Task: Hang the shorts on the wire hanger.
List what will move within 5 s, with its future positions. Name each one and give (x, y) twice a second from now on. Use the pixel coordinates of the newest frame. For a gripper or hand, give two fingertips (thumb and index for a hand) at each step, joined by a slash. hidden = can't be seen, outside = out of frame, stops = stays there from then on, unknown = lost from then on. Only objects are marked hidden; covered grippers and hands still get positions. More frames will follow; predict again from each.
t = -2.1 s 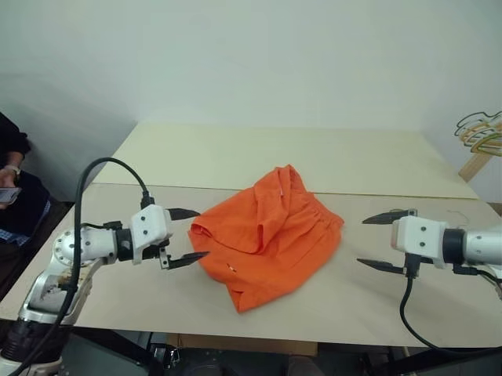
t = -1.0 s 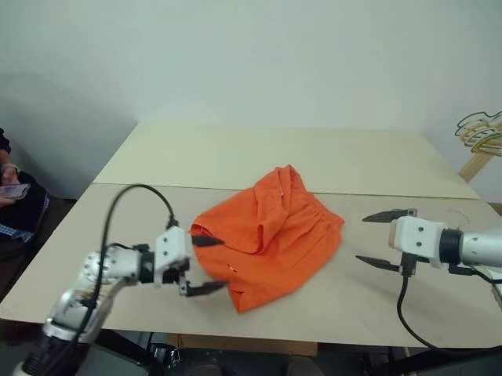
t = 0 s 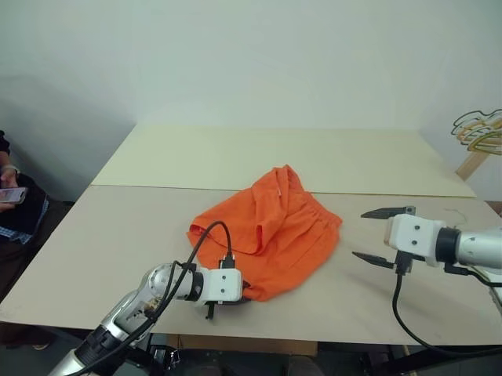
orange shorts: (266, 237) (257, 226) (249, 226) (244, 228) (247, 233) (243, 160) (233, 120) (240, 234) (250, 252) (252, 262) (251, 265)
green wire hanger: (455, 244) (442, 238) (447, 240) (453, 243) (455, 244) (447, 239) (435, 232) (442, 238) (456, 244) stops
left gripper: (251, 285)/(252, 298) (229, 262)/(227, 266) (206, 254)/(206, 259) (195, 252)/(194, 257) (190, 238)/(190, 243) (168, 131)/(171, 134) (147, 105)/(150, 109) (177, 280)/(177, 286) (182, 310)/(179, 324) (175, 288)/(174, 322) (183, 238)/(190, 283)
right gripper: (360, 216)/(351, 252) (357, 208)/(349, 240) (335, 225)/(332, 247) (318, 241)/(318, 250) (315, 242)/(315, 247) (329, 144)/(328, 150) (337, 103)/(336, 110) (319, 240)/(321, 246) (338, 280)/(342, 292) (357, 264)/(359, 289) (390, 217)/(378, 242)
human hand: (10, 190)/(5, 202) (2, 193)/(0, 207) (5, 192)/(3, 205) (10, 190)/(6, 202) (14, 188)/(10, 200) (16, 188)/(11, 200) outside (1, 191)/(4, 206) (0, 186)/(7, 201) (1, 188)/(8, 200) (2, 190)/(12, 198)

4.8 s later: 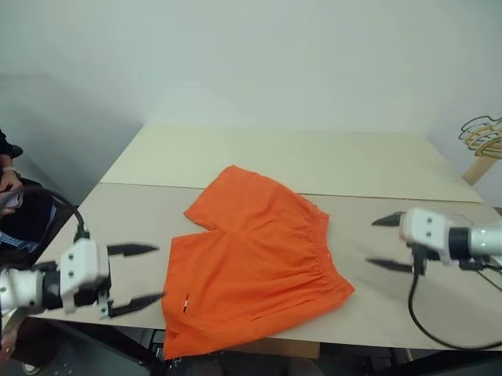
orange shorts: (251, 265) (251, 265) (248, 264) (247, 263) (249, 258) (249, 250) (249, 242) (250, 242) (251, 242) (252, 248) (252, 258)
green wire hanger: (456, 244) (456, 244) (452, 240) (452, 236) (461, 227) (471, 215) (481, 204) (476, 213) (470, 225) (454, 195) (434, 140)
left gripper: (160, 248)/(166, 294) (217, 223)/(227, 268) (237, 212)/(245, 258) (245, 214)/(253, 260) (244, 223)/(253, 269) (248, 229)/(257, 274) (253, 234)/(260, 279) (252, 237)/(260, 282) (251, 239)/(260, 283) (249, 206)/(264, 246) (246, 153)/(271, 186)
right gripper: (371, 224)/(365, 259) (420, 205)/(398, 216) (412, 211)/(395, 218) (407, 212)/(394, 217) (410, 208)/(404, 212) (417, 202)/(412, 207) (424, 196)/(420, 201) (422, 194)/(419, 198) (424, 193)/(422, 197) (422, 153)/(420, 158) (420, 89)/(418, 95)
human hand: (2, 190)/(12, 200) (3, 190)/(12, 196) (3, 192)/(10, 197) (2, 191)/(8, 196) (2, 185)/(8, 190) outside outside outside outside outside (2, 175)/(9, 180)

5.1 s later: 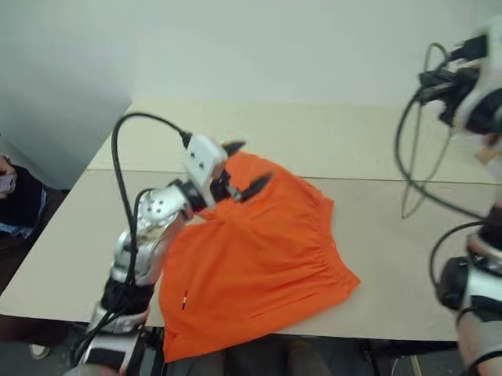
orange shorts: (253, 260) (234, 267) (230, 268) (231, 268) (232, 267) (234, 267) (237, 266) (249, 264) (251, 264) stops
green wire hanger: (430, 129) (354, 126) (324, 123) (307, 121) (287, 115) (260, 104) (239, 94) (231, 94) (237, 100) (276, 91) (315, 82)
left gripper: (246, 143)/(273, 174) (281, 124)/(309, 158) (287, 121)/(310, 152) (279, 123)/(293, 144) (265, 124)/(272, 135) (245, 118)/(246, 121) (217, 113)/(219, 117) (205, 117)/(207, 120) (212, 121)/(214, 125) (220, 156)/(228, 166) (229, 190)/(242, 207)
right gripper: (420, 76)/(418, 82) (341, 73)/(340, 80) (295, 82)/(292, 85) (286, 90)/(276, 96) (288, 94)/(268, 105) (300, 93)/(274, 107) (314, 163)/(306, 180) (285, 194)/(286, 204) (270, 195)/(271, 205) (289, 187)/(289, 193) (308, 179)/(307, 182)
human hand: (2, 175)/(9, 180) outside outside outside outside outside outside (3, 193)/(12, 198) (2, 190)/(13, 196) stops

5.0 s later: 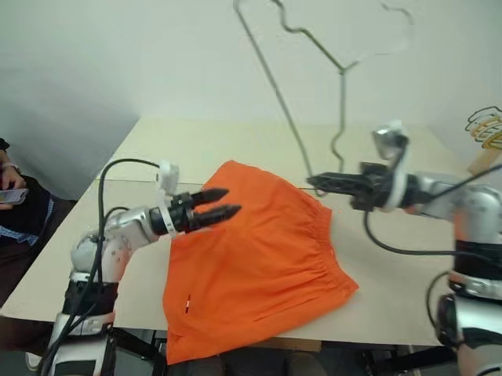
orange shorts: (254, 262) (253, 263) (249, 264) (249, 264) (249, 264) (249, 264) (247, 264) (246, 264) (242, 260) (238, 257) (234, 255)
green wire hanger: (315, 82) (373, 214) (399, 255) (388, 262) (383, 263) (376, 263) (341, 248) (333, 237) (319, 224) (306, 211) (291, 204)
left gripper: (229, 190)/(242, 207) (238, 209)/(247, 245) (248, 220)/(252, 260) (251, 224)/(255, 264) (253, 224)/(258, 264) (254, 226)/(259, 266) (251, 227)/(256, 266) (249, 227)/(256, 265) (251, 200)/(253, 236) (253, 172)/(249, 208) (256, 160)/(246, 193)
right gripper: (308, 179)/(307, 182) (381, 272)/(380, 276) (419, 310)/(418, 314) (409, 314)/(408, 317) (404, 315)/(403, 318) (396, 316)/(395, 319) (363, 296)/(362, 299) (352, 281)/(351, 284) (342, 266)/(341, 270) (331, 252)/(330, 255) (322, 240)/(321, 244)

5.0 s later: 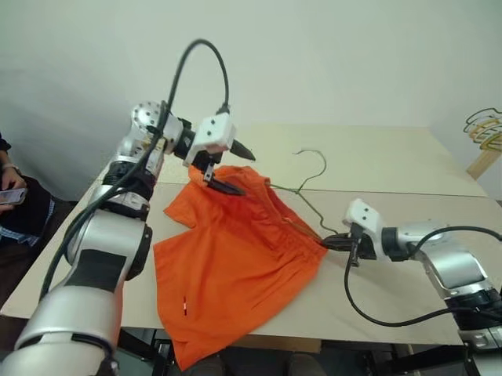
orange shorts: (234, 255) (231, 257) (229, 258) (224, 260) (219, 263) (215, 265) (217, 264) (227, 261) (238, 259) (246, 256) (254, 254)
green wire hanger: (291, 204) (285, 206) (279, 208) (276, 203) (273, 197) (272, 197) (265, 197) (254, 195) (247, 192) (249, 194) (251, 196)
left gripper: (256, 160)/(246, 193) (251, 179)/(247, 198) (247, 198)/(249, 203) (242, 196)/(243, 200) (236, 193)/(238, 197) (236, 196)/(238, 200) (230, 195)/(232, 198) (220, 193)/(222, 197) (214, 192)/(216, 195) stops
right gripper: (322, 240)/(321, 244) (321, 239)/(320, 243) (320, 238)/(319, 242) (319, 246)/(313, 254) (318, 256)/(309, 263) (296, 255)/(285, 260) (298, 253)/(295, 257) (311, 245)/(310, 248) (321, 234)/(320, 237) (318, 219)/(317, 223) (315, 205)/(314, 210)
human hand: (5, 189)/(16, 193) (15, 196)/(18, 202) (25, 204)/(20, 211) outside outside outside outside outside outside outside outside

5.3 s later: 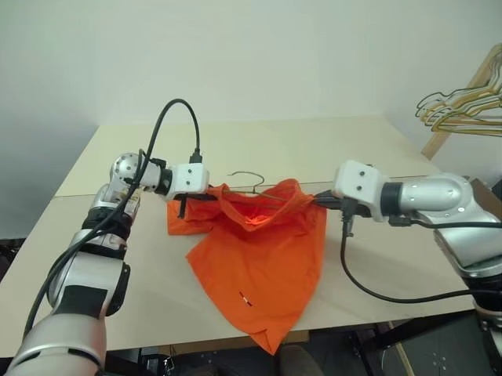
orange shorts: (258, 252) (265, 253) (271, 254) (278, 257) (307, 249) (343, 240) (389, 233) (454, 235) (471, 237) (475, 239) (480, 240)
green wire hanger: (253, 197) (262, 197) (269, 197) (276, 197) (321, 185) (378, 171) (443, 166) hidden hidden hidden hidden
left gripper: (219, 193)/(218, 198) (227, 192)/(226, 198) (233, 192)/(233, 198) (238, 191)/(239, 199) (241, 174)/(246, 192) (244, 153)/(254, 182) (253, 129)/(265, 169) (266, 123)/(288, 158) (273, 130)/(296, 165) (277, 139)/(300, 177) (282, 148)/(304, 188)
right gripper: (314, 196)/(313, 201) (312, 196)/(309, 209) (312, 198)/(306, 211) (309, 201)/(302, 210) (346, 200)/(342, 206) (394, 196)/(392, 201) (456, 201)/(454, 206) outside outside outside outside

